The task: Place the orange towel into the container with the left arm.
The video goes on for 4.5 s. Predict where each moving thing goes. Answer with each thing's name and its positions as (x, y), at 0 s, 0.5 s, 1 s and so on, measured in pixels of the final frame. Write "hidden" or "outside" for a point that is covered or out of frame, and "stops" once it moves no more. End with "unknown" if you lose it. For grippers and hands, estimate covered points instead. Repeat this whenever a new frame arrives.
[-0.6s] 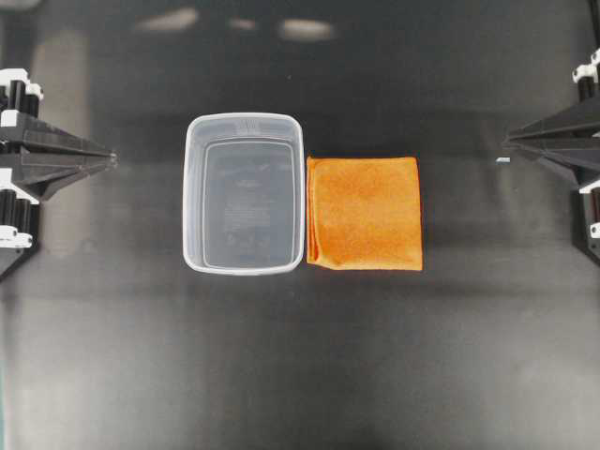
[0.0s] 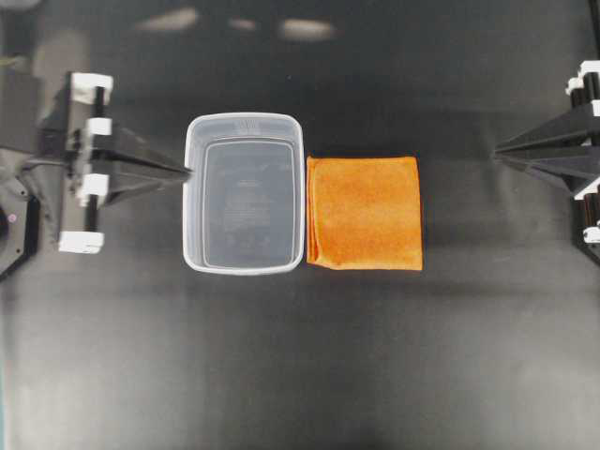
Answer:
orange towel: (365, 214) (365, 214) (365, 214) (365, 214) (364, 215) (364, 219) (361, 193) (252, 183) (244, 187) (245, 195)
robot's left gripper: (168, 170) (247, 175) (317, 174) (374, 202) (365, 205) (368, 218) (357, 179) (248, 168) (232, 173) (231, 170)
robot's right gripper: (520, 153) (515, 153) (534, 146) (570, 135) (584, 131) (585, 131) (588, 130) stops

